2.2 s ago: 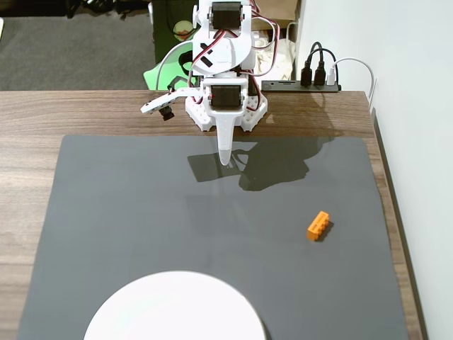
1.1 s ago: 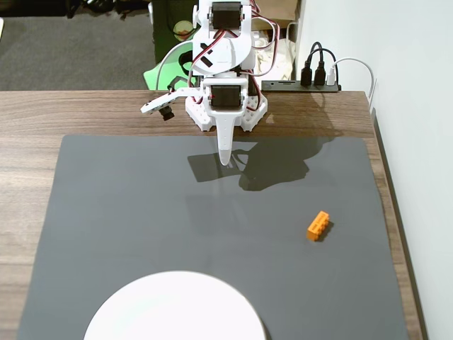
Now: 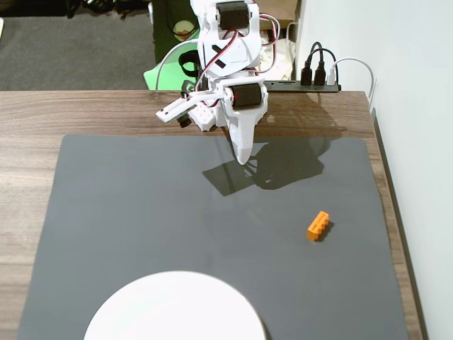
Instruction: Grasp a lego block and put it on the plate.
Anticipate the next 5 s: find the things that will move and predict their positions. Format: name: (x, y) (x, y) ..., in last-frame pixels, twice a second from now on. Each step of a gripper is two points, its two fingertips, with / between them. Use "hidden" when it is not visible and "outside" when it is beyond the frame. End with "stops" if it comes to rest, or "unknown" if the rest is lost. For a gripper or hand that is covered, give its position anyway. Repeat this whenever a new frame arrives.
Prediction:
orange lego brick: (318, 226) (318, 226) (318, 226) (318, 226) (318, 226) (318, 226) (318, 226) (318, 227) (322, 229) (326, 232) (326, 232)
gripper: (243, 164)/(243, 164) (253, 162)/(253, 162) (261, 165)/(261, 165) (270, 165)/(270, 165) (293, 170)/(293, 170) (291, 181)/(291, 181) (298, 196)/(301, 197) (301, 208)/(315, 217) (304, 212)/(323, 225) (309, 217)/(335, 231) (314, 227)/(341, 241)

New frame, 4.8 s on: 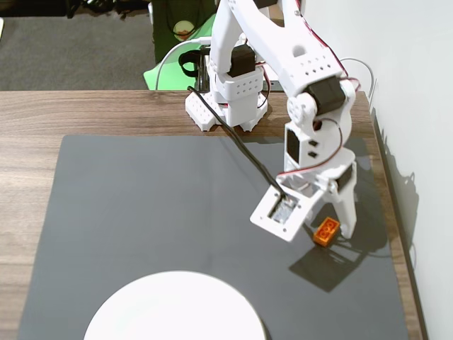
orange lego brick: (326, 232) (326, 232) (326, 232) (326, 232) (320, 229) hidden hidden (227, 202) (180, 224) (169, 254) (182, 276)
gripper: (312, 222)/(339, 236) (318, 232)/(346, 245) (319, 225)/(362, 246) (317, 229)/(343, 242) (319, 231)/(327, 235) (315, 231)/(323, 234) (285, 216)/(294, 217) (224, 208)/(234, 209) (169, 229)/(179, 231) (168, 269)/(178, 270) (184, 288)/(193, 290)

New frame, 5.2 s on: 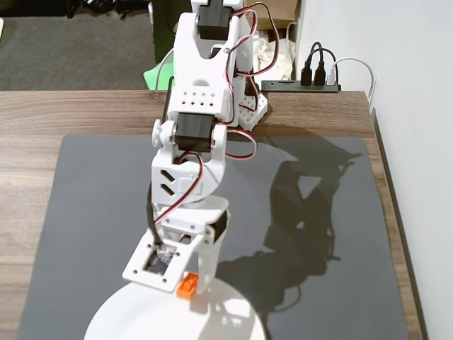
orange lego brick: (188, 285) (185, 323) stops
gripper: (186, 291)/(195, 294) (186, 293)/(208, 299) (217, 267)/(238, 276) (229, 235)/(244, 250) (231, 205)/(240, 223) (228, 177)/(233, 190) (230, 166)/(234, 175) (220, 159)/(220, 163) (224, 166)/(224, 172) stops

